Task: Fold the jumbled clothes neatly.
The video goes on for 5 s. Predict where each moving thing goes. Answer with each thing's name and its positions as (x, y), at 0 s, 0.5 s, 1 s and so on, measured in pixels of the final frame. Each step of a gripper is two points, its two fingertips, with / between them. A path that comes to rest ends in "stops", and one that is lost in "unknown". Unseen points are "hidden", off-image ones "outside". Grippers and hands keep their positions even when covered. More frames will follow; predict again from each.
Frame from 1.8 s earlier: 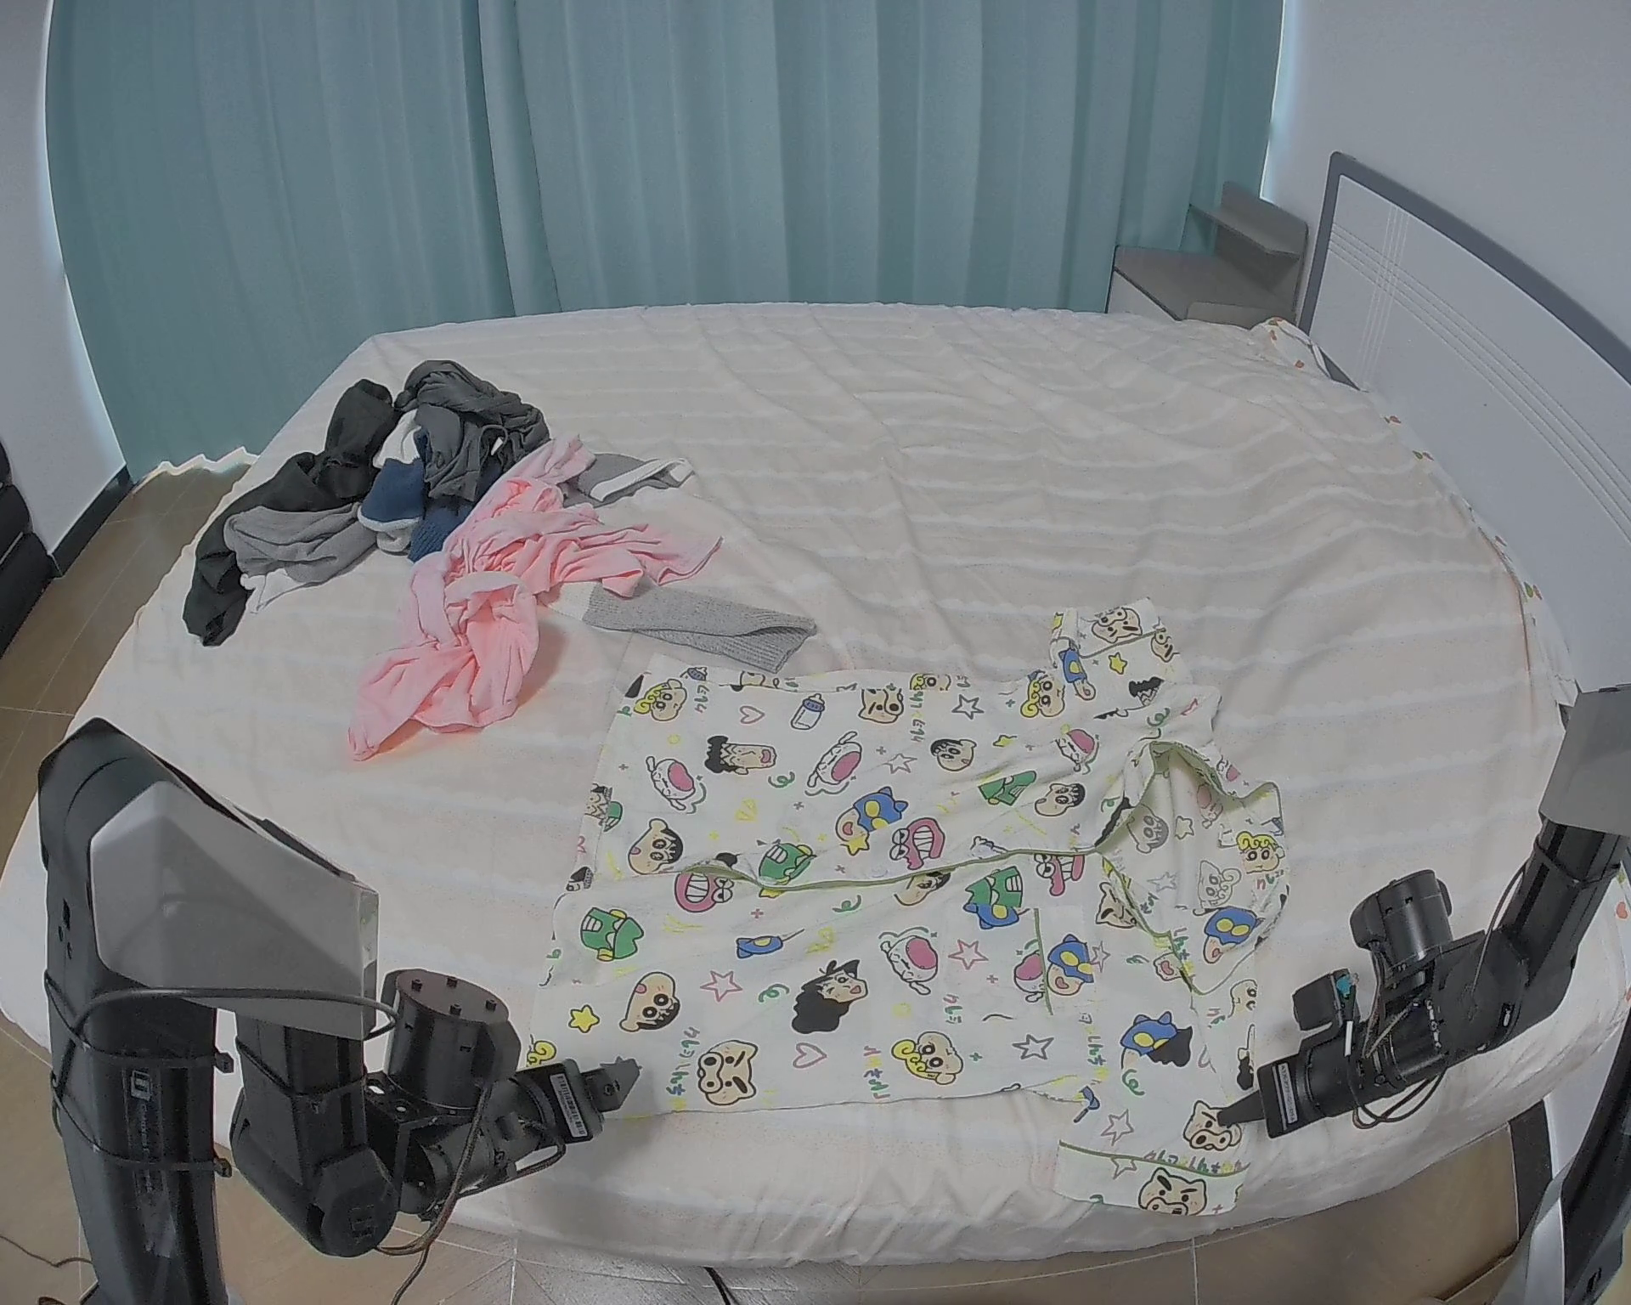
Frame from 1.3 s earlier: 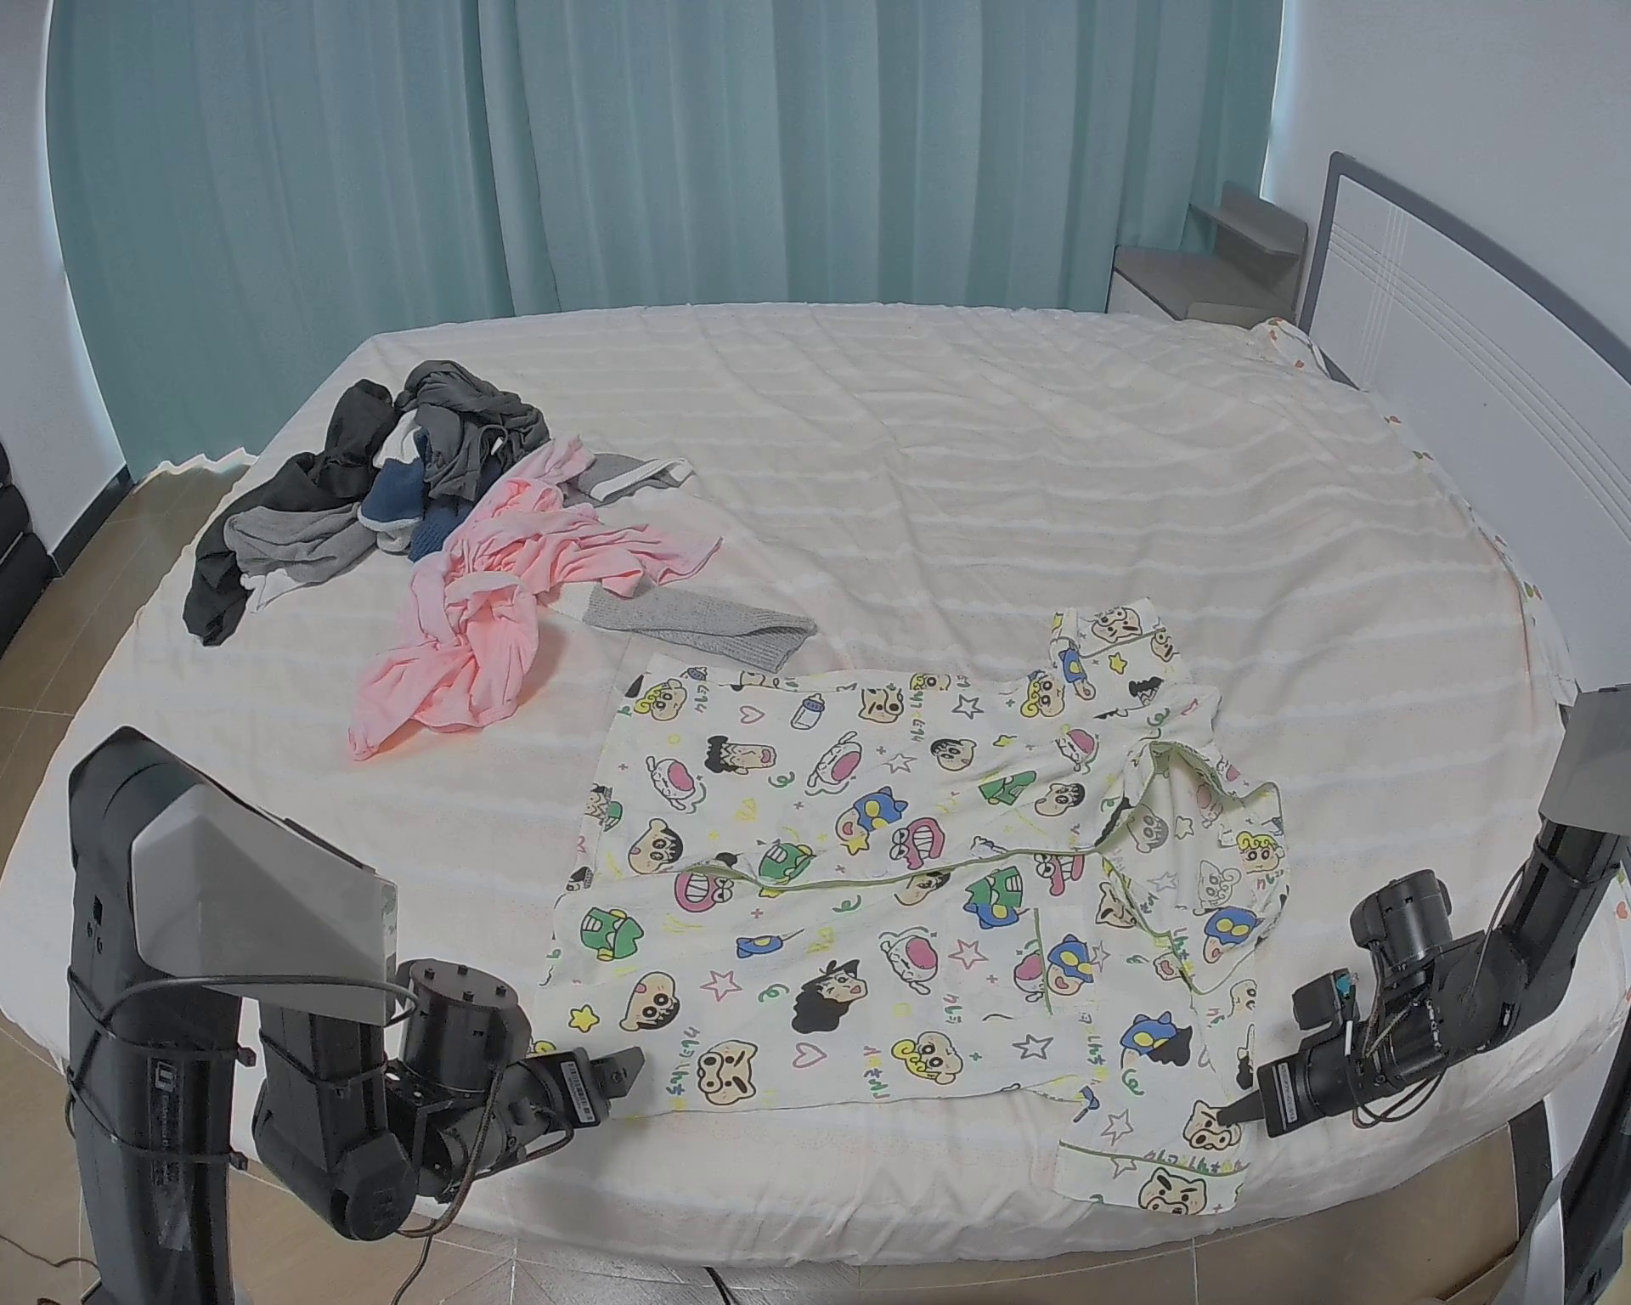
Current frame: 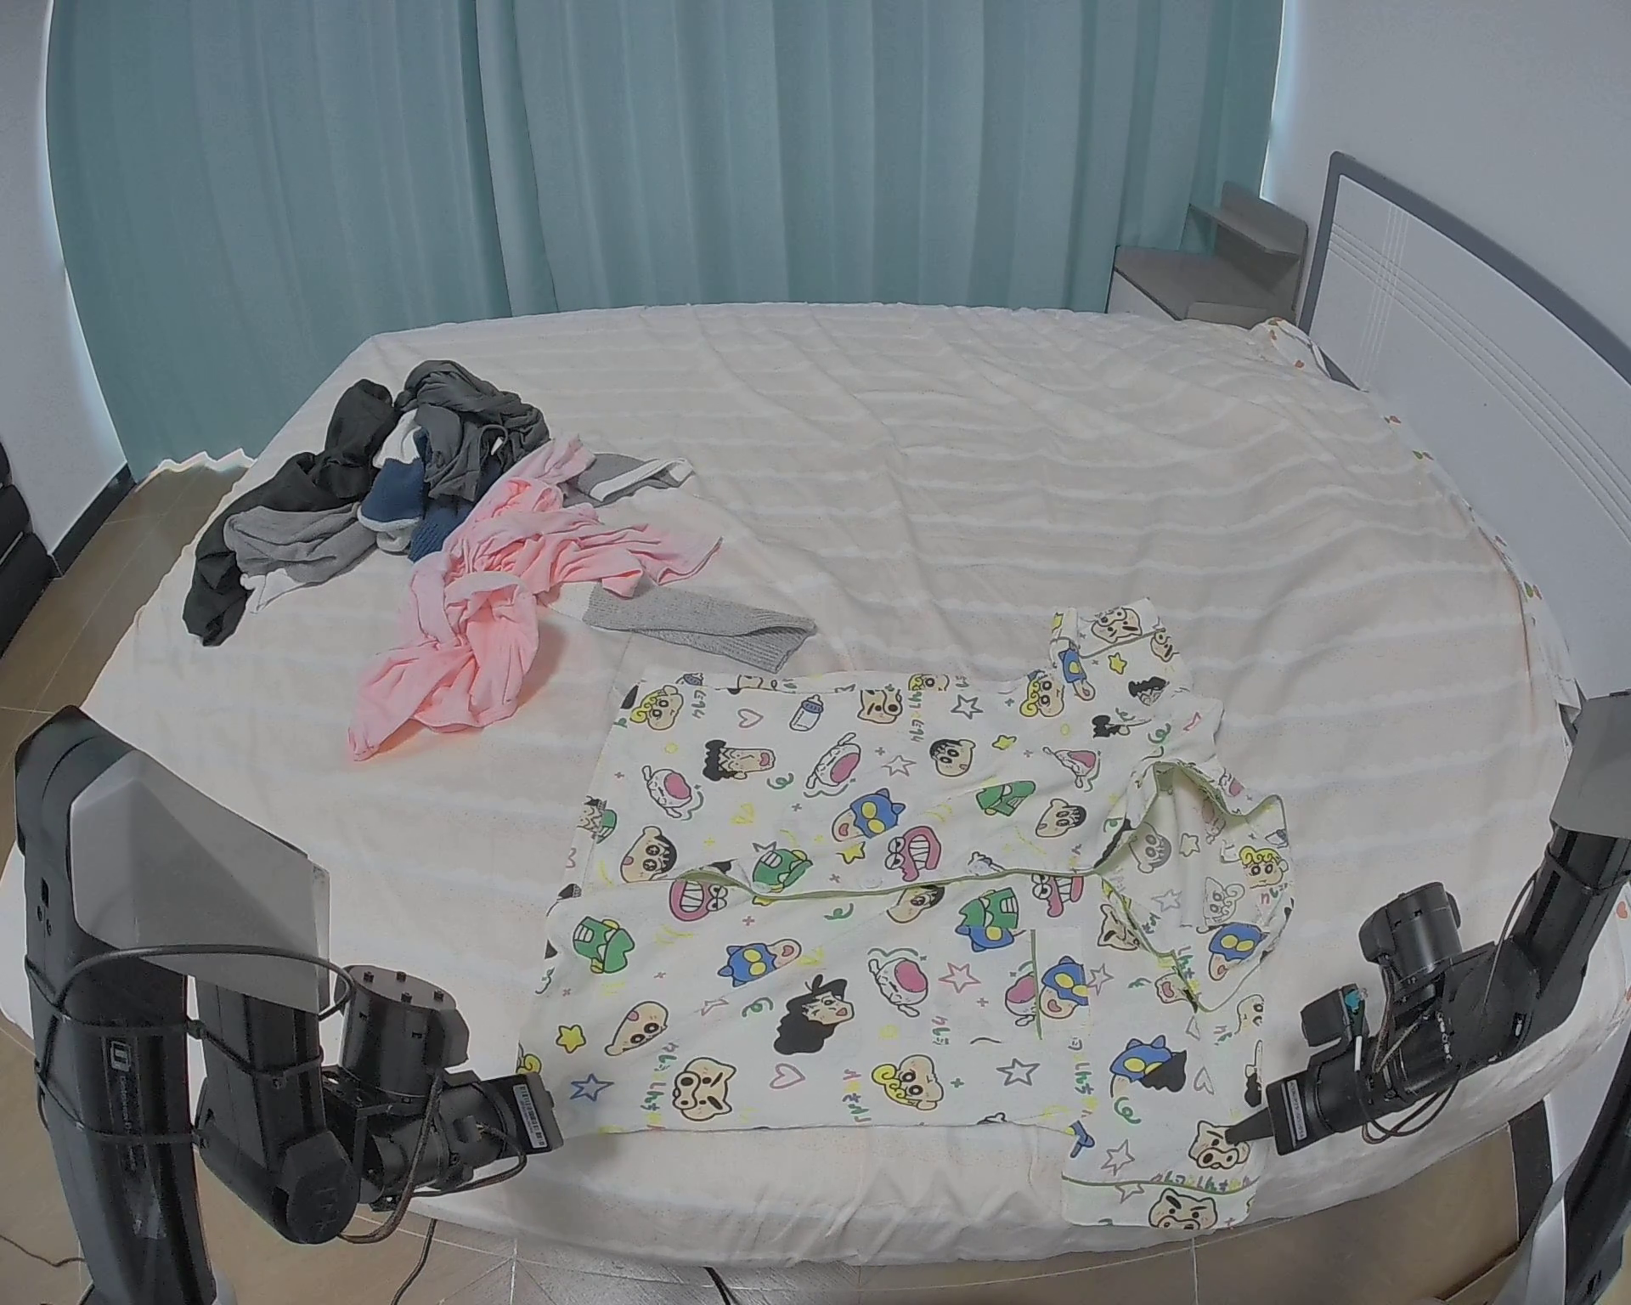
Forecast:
white cartoon-print pajama shirt: (928, 910) (926, 921) (927, 916) (929, 901) (934, 876) (941, 851) (943, 843) stops
robot's left gripper: (539, 1098)/(544, 1097) (530, 1132)/(535, 1131) (534, 1086)/(539, 1085) (535, 1042)/(540, 1040) (552, 977)/(557, 976) (567, 903)/(571, 900) (585, 867)/(589, 864) (598, 855)/(602, 852) (585, 866)/(619, 842) (533, 883)/(619, 817) (495, 935)/(584, 870)
robot's right gripper: (1228, 1122)/(1232, 1121) (1238, 1151)/(1242, 1150) (1245, 1124)/(1248, 1122) (1239, 1049)/(1243, 1048) (1248, 964)/(1251, 963) (1237, 887)/(1241, 887) (1232, 861)/(1235, 862) (1226, 844)/(1229, 845) (1220, 841)/(1223, 842) (1220, 833)/(1222, 834) (1193, 828)/(1261, 847)

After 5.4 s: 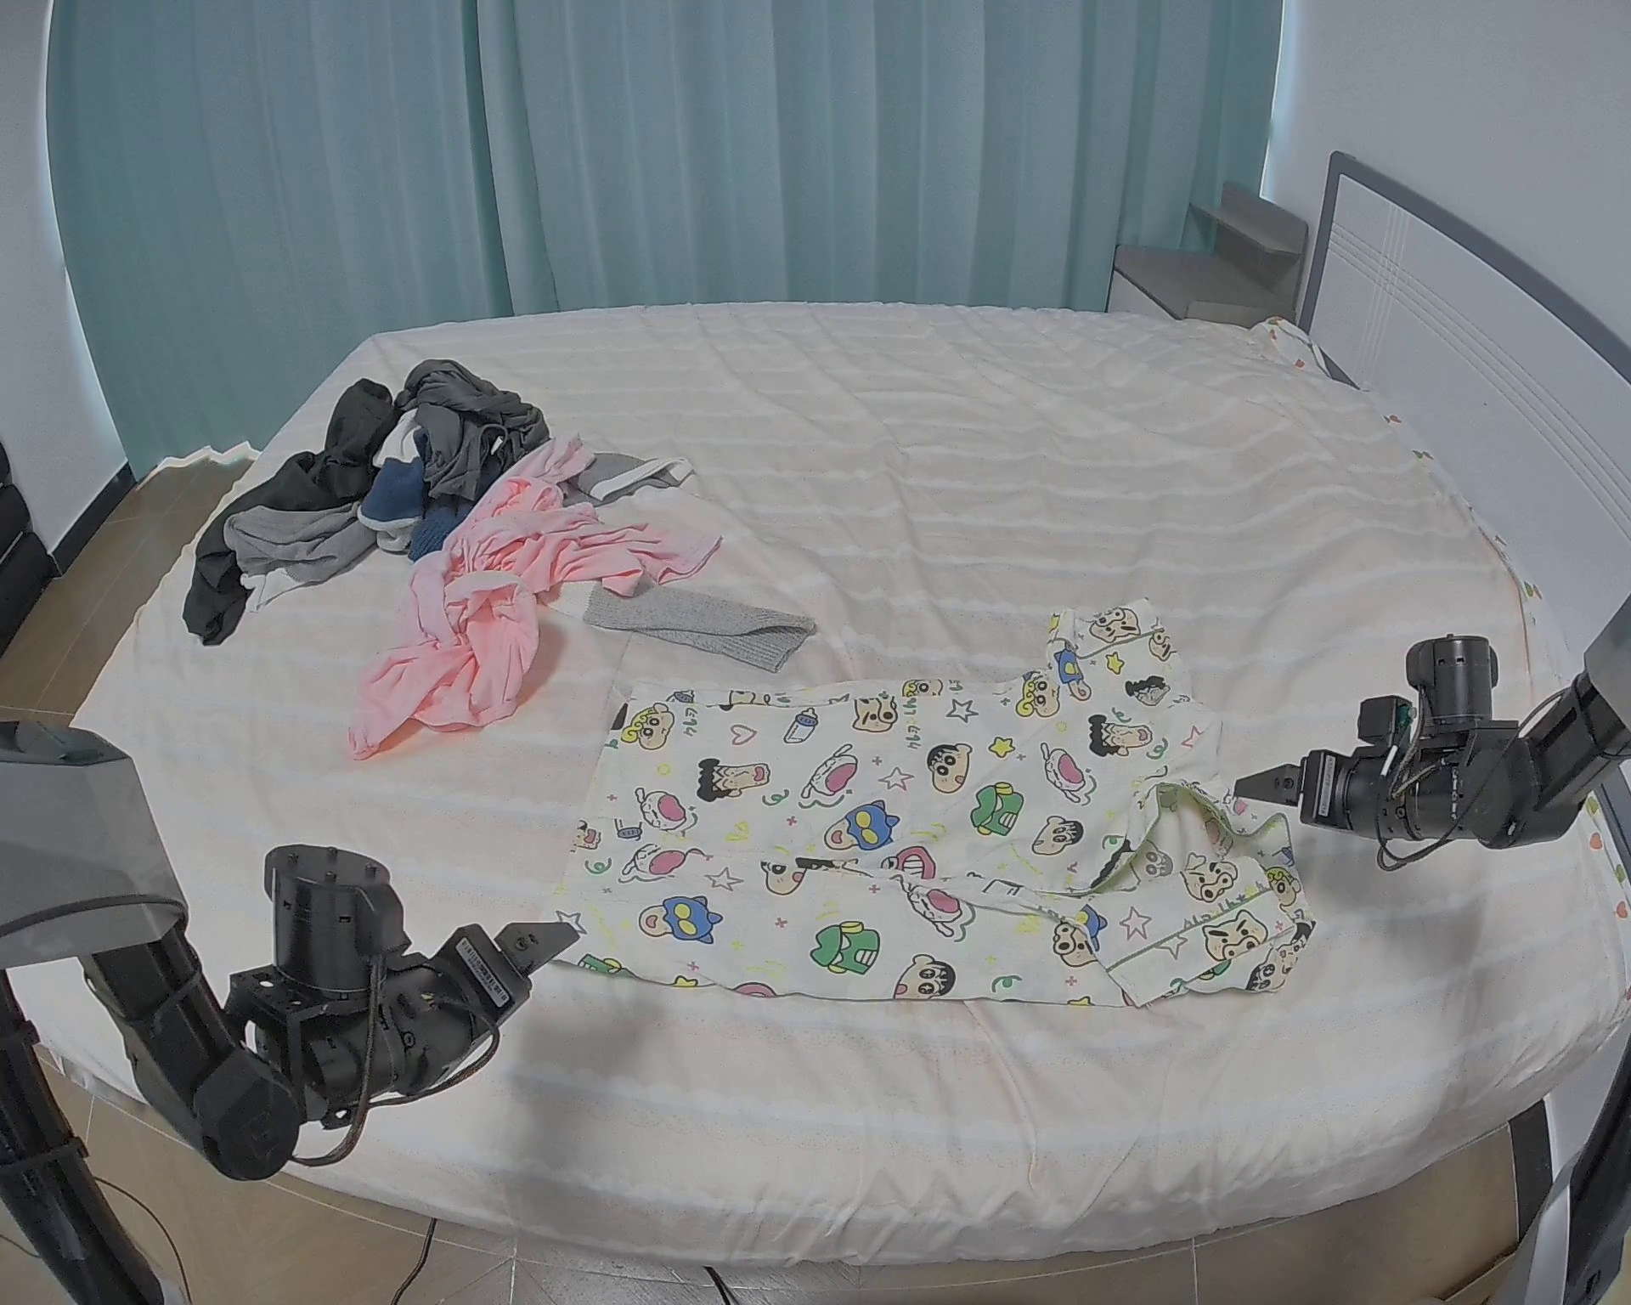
robot's left gripper: (490, 1010)/(566, 932) (495, 1009)/(556, 930) (509, 1083)/(574, 1011) (511, 1089)/(576, 1016) stops
robot's right gripper: (1235, 776)/(1310, 794) (1149, 915)/(1242, 861) (1075, 952)/(1173, 880) (1052, 945)/(1151, 874) (1062, 939)/(1154, 876) (1111, 898)/(1116, 895) (1097, 890)/(1102, 888) (1083, 880)/(1088, 879) (1066, 881)/(1109, 873) (1085, 883)/(1200, 876) (1199, 887)/(1296, 896)

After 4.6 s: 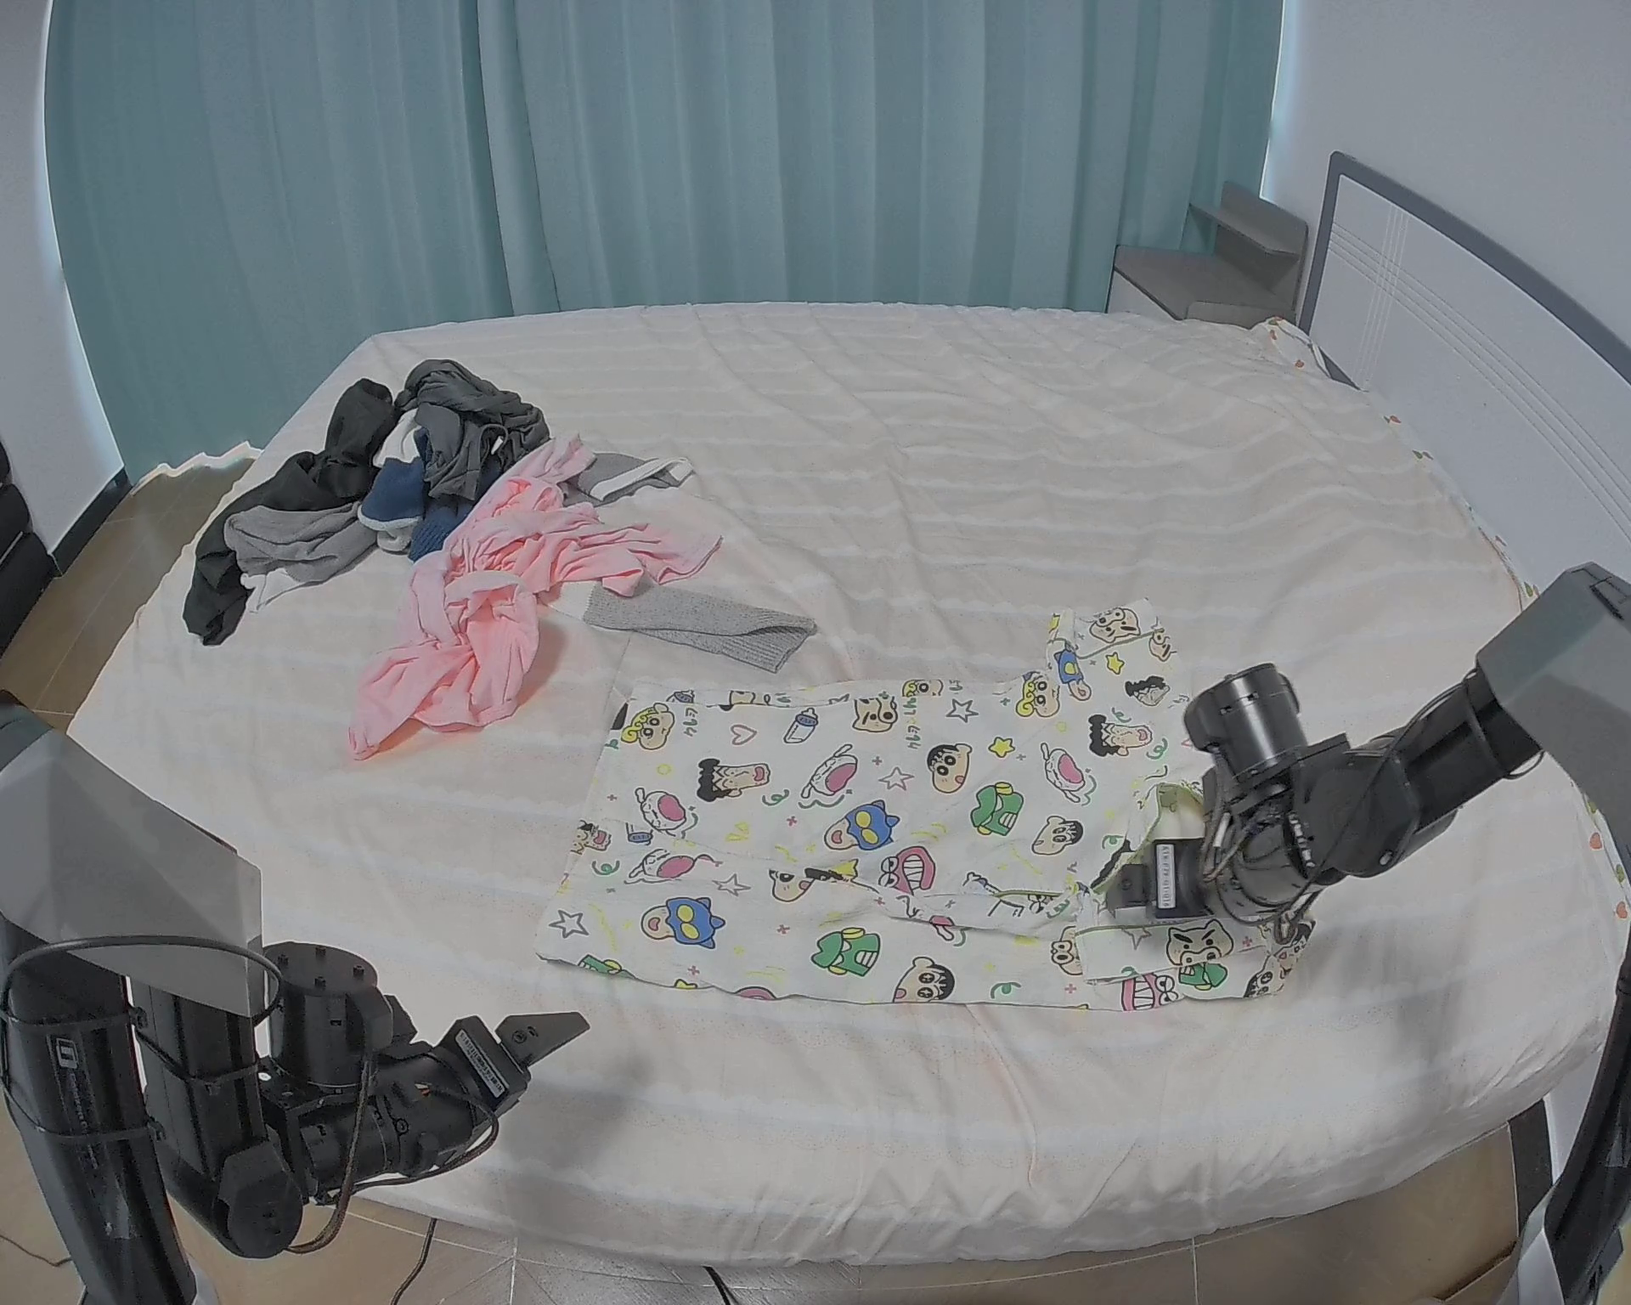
robot's right gripper: (1112, 884)/(1224, 882) (1197, 884)/(1293, 896) (1175, 871)/(1266, 886) (1162, 907)/(1248, 918) (1215, 900)/(1220, 901) (1204, 911)/(1238, 913) (1174, 923)/(1265, 930) (1158, 925)/(1252, 929) (1195, 929)/(1221, 929) (1230, 934)/(1234, 934) (1240, 956)/(1249, 955)

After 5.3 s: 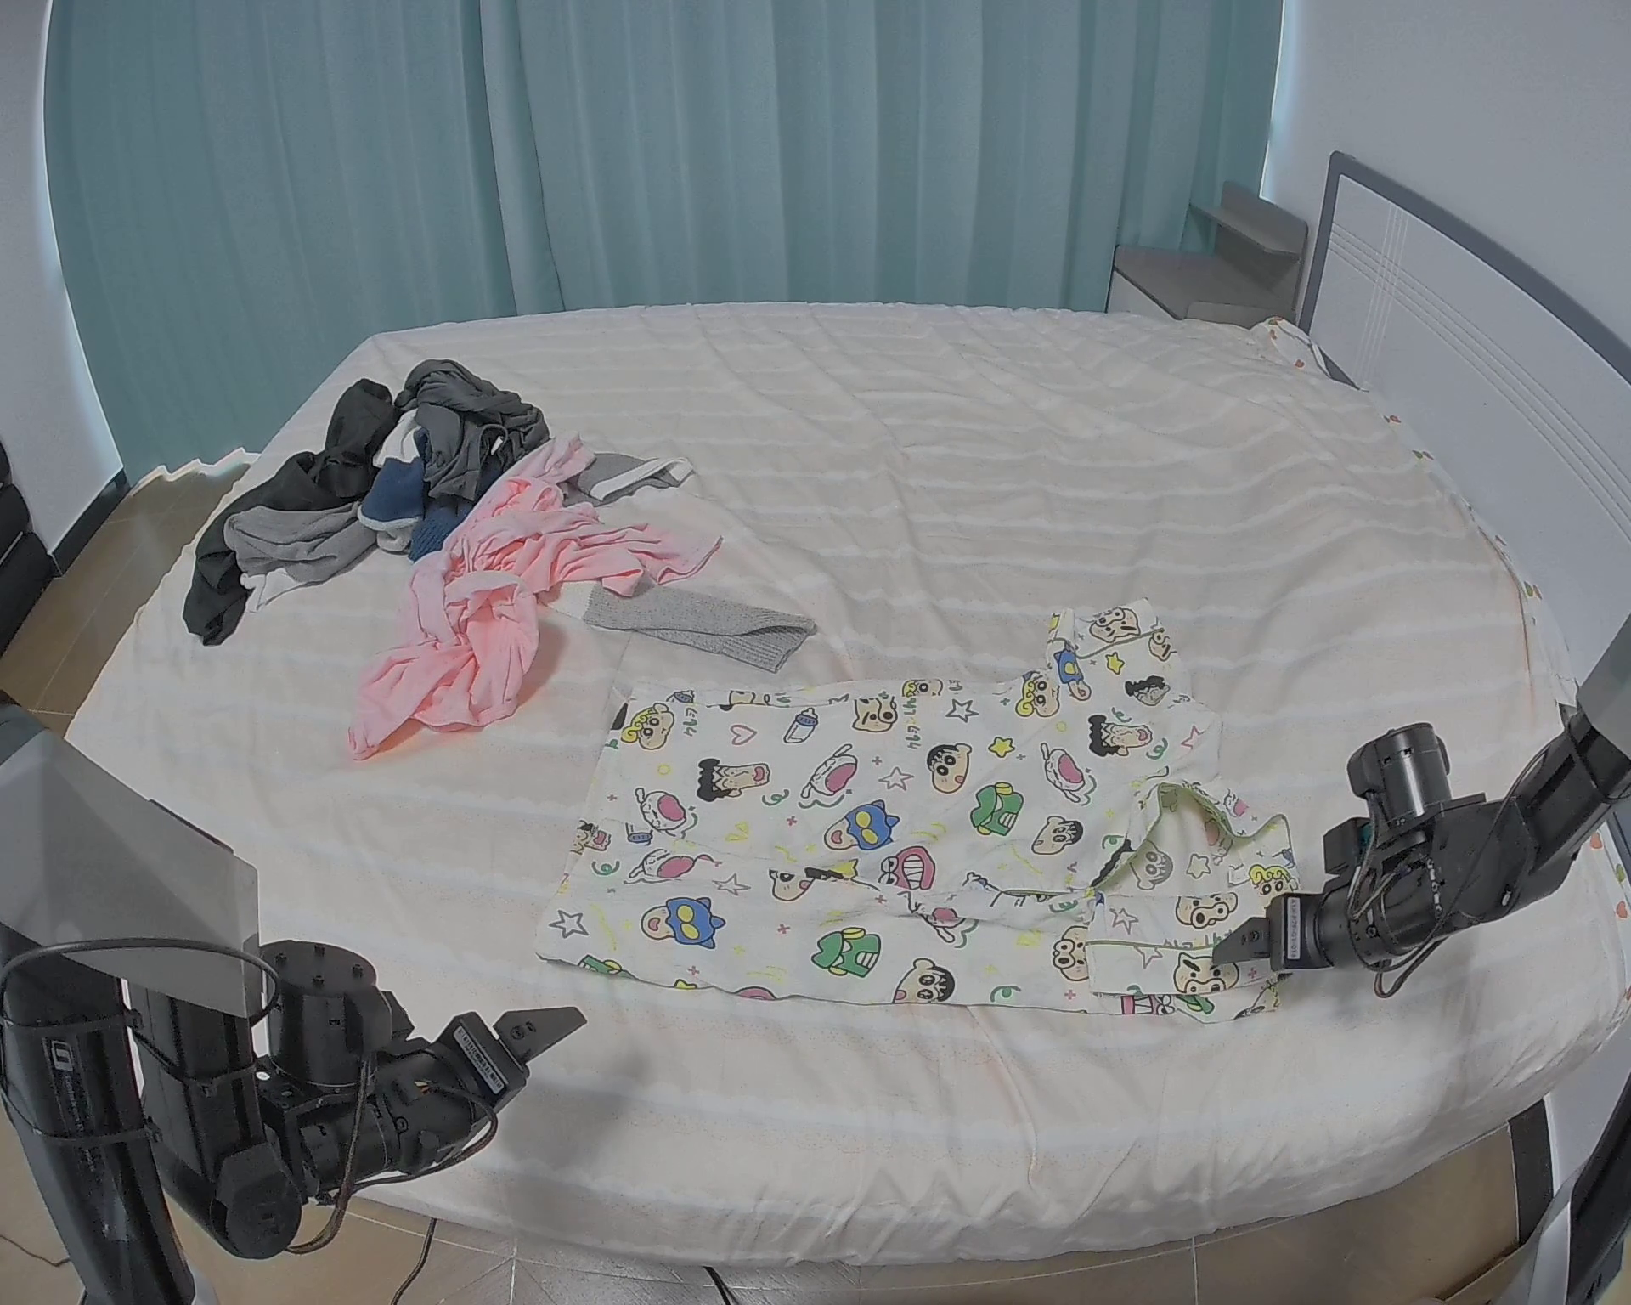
white cartoon-print pajama shirt: (938, 839) (942, 887) (945, 935) (948, 954) stops
robot's left gripper: (507, 1090)/(573, 1018) (503, 1024)/(565, 948) (497, 945)/(566, 873) (498, 923)/(568, 850) (516, 894)/(610, 839) (545, 813)/(642, 781) (521, 889)/(615, 828) (559, 1057)/(649, 963) (594, 1120)/(692, 1036) (587, 1130)/(688, 1054) (566, 1113)/(662, 1039)
robot's right gripper: (1215, 943)/(1307, 944) (1267, 867)/(1361, 880) (1257, 859)/(1353, 871) (1249, 870)/(1346, 880) (1240, 874)/(1337, 882) (1236, 894)/(1334, 899) (1257, 899)/(1350, 920) (1282, 956)/(1368, 991) (1277, 979)/(1361, 1011) (1273, 987)/(1358, 1018) (1272, 992)/(1357, 1023)

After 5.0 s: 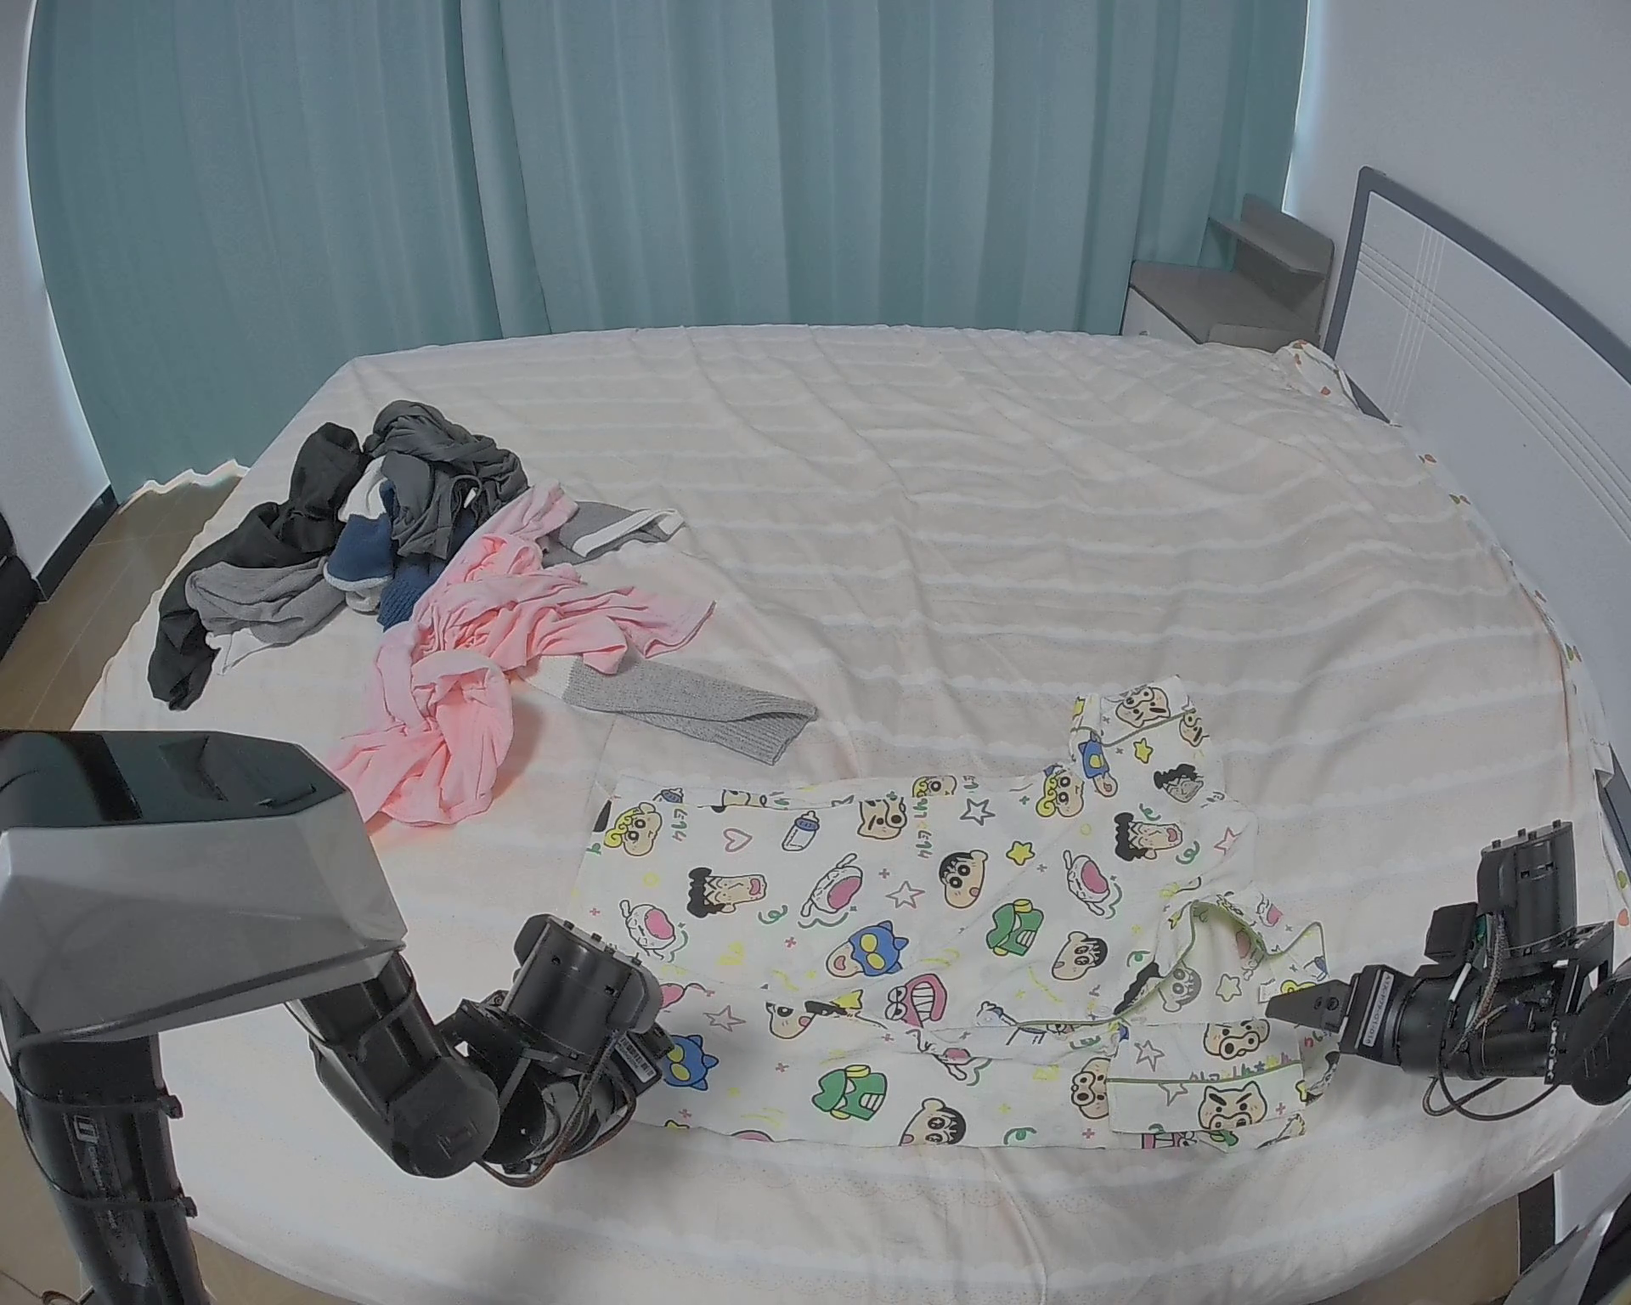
white cartoon-print pajama shirt: (948, 956) (948, 956) (944, 956) (943, 956) (943, 956) (943, 956) (943, 957) (941, 964) (938, 990) (940, 1001) (940, 1004)
robot's left gripper: (566, 1113)/(662, 1039) (592, 1080)/(618, 1060) (591, 1078)/(596, 1075) (584, 1081)/(588, 1077) (582, 1083)/(587, 1079) (582, 1083)/(586, 1080) (580, 1087)/(585, 1083) (574, 1103)/(578, 1099) (554, 1137)/(559, 1135) (552, 1146)/(557, 1144) (499, 1173)/(609, 1126)
robot's right gripper: (1272, 992)/(1357, 1023) (1261, 1034)/(1346, 1072) (1270, 1069)/(1364, 1099) (1243, 1058)/(1340, 1090) (1234, 1060)/(1332, 1084) (1225, 1056)/(1322, 1076) (1271, 1064)/(1278, 1066) (1279, 1079)/(1286, 1080) (1293, 1104)/(1299, 1104) (1301, 1120)/(1307, 1120) (1250, 1121)/(1350, 1111)

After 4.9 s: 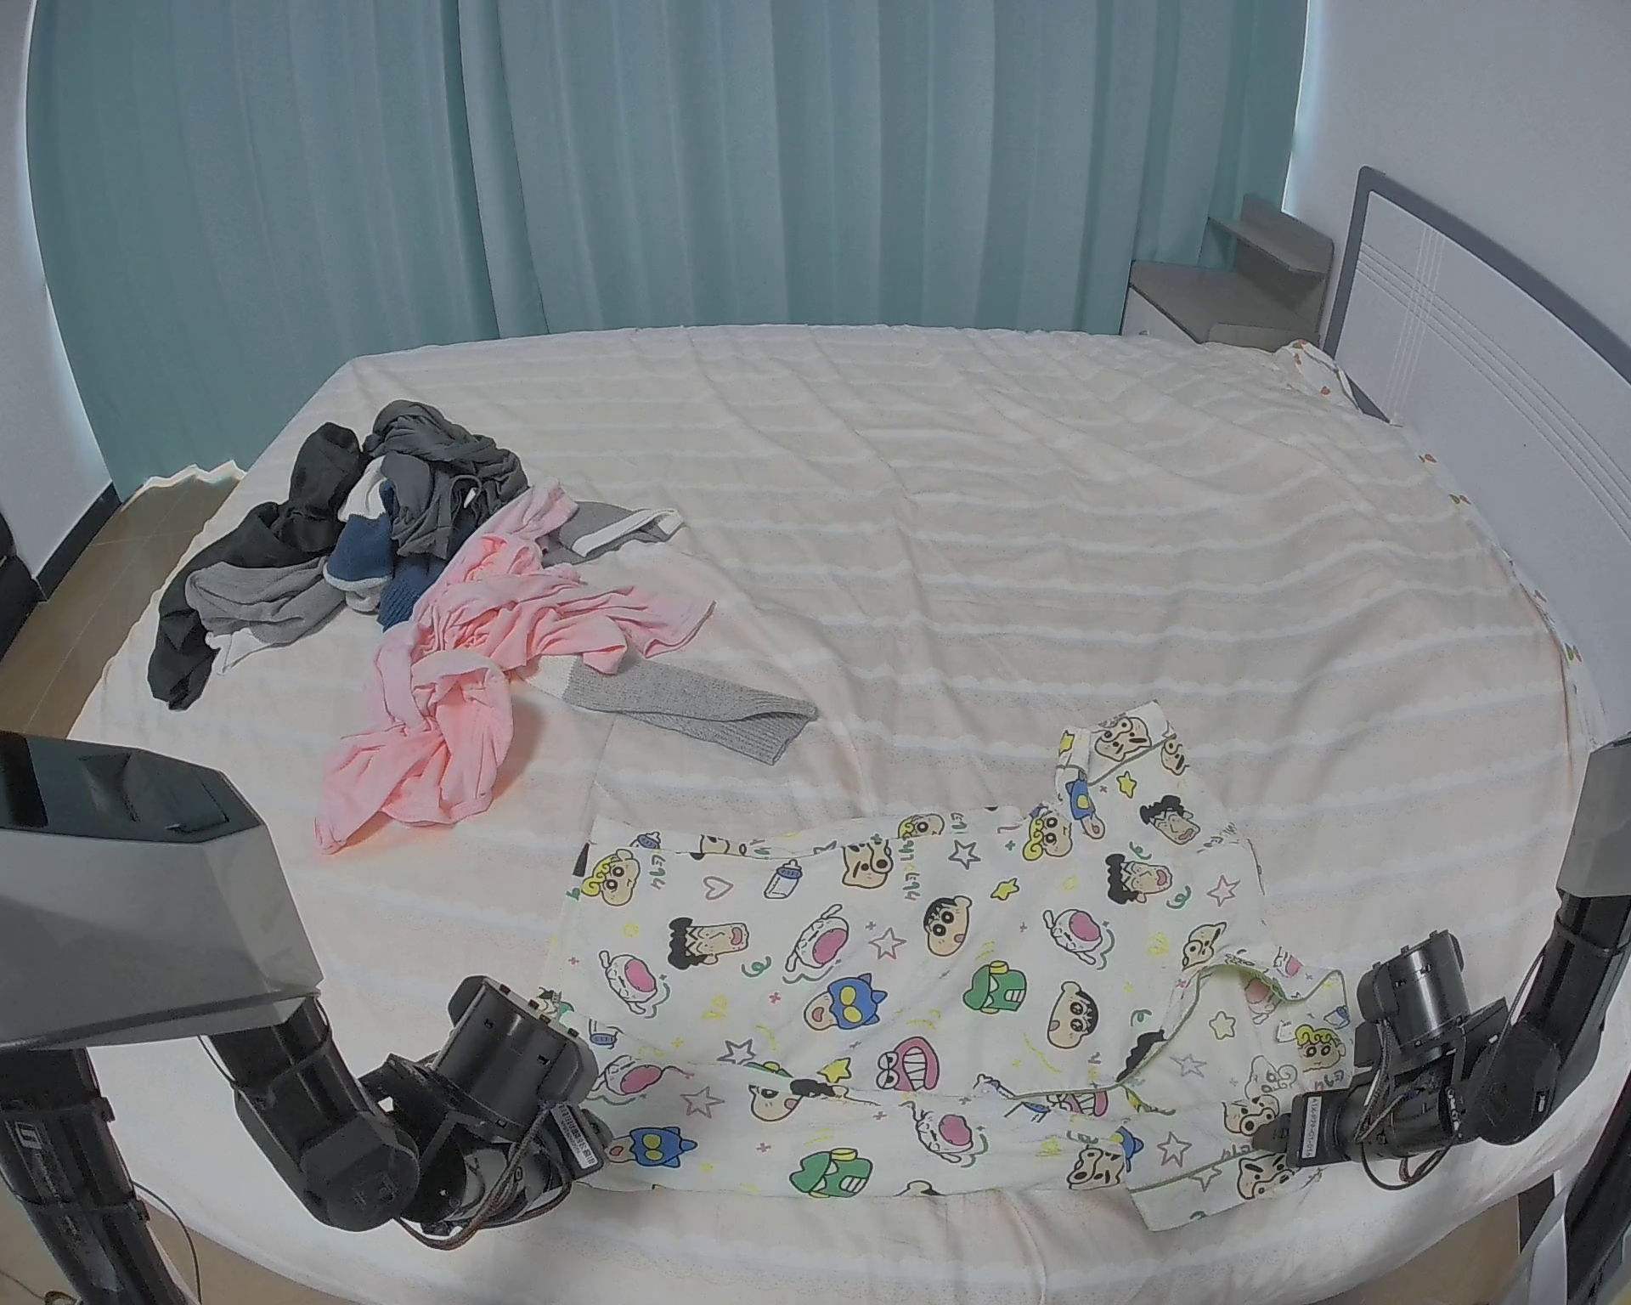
robot's left gripper: (517, 1173)/(601, 1134) (449, 1106)/(567, 1060) (433, 943)/(551, 915) (525, 877)/(629, 871) (553, 845)/(650, 832) (585, 853)/(679, 835) (634, 860)/(639, 859) (606, 838)/(612, 837) (591, 818)/(597, 817) (600, 819)/(606, 817) (602, 829)/(608, 828)
robot's right gripper: (1261, 1124)/(1340, 1116) (1273, 1070)/(1377, 1054) (1281, 947)/(1384, 943) (1278, 959)/(1381, 951) (1264, 982)/(1369, 965) (1262, 974)/(1367, 958) (1266, 885)/(1366, 885) (1199, 749)/(1295, 759) (1160, 767)/(1243, 780) (1138, 775)/(1215, 791) (1133, 779)/(1204, 794)

